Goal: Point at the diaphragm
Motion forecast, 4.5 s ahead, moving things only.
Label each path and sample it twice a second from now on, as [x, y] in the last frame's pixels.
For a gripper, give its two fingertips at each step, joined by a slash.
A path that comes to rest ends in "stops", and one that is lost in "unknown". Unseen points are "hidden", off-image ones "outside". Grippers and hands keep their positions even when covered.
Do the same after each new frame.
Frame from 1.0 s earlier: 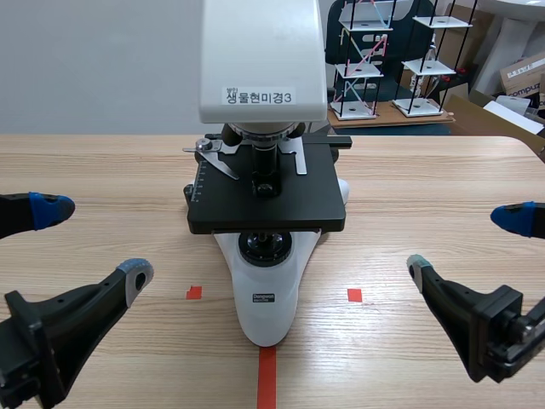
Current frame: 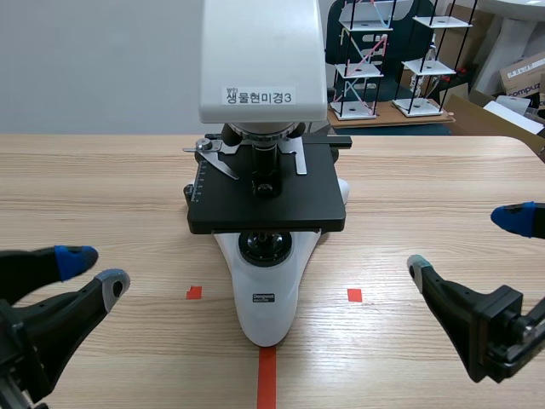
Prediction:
left gripper: [95, 255]/[124, 276] [141, 291]/[146, 297] [174, 262]/[179, 267] [198, 276]/[204, 280] [212, 275]/[217, 280] [215, 279]/[221, 284] stops

